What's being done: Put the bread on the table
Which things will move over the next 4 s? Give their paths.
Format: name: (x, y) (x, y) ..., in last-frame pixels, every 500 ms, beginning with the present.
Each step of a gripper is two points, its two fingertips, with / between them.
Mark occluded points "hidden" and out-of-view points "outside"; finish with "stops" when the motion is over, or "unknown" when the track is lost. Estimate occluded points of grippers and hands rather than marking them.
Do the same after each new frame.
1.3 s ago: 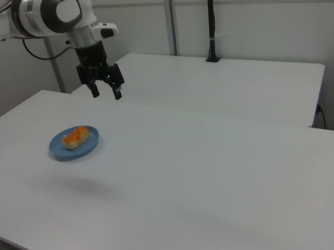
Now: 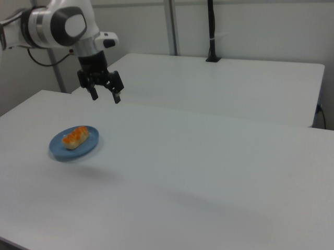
golden bread roll: (76, 137) (76, 137) (76, 135) (76, 130) (78, 129) (90, 160) (98, 171) (105, 175) (106, 176)
gripper: (117, 103)/(97, 100) (88, 118)/(70, 116) (82, 135)/(66, 132) (83, 143)/(70, 140) (77, 130)/(74, 129) (86, 154)/(81, 154) (108, 179)/(103, 179) (113, 172)/(93, 172) (105, 117)/(85, 117)

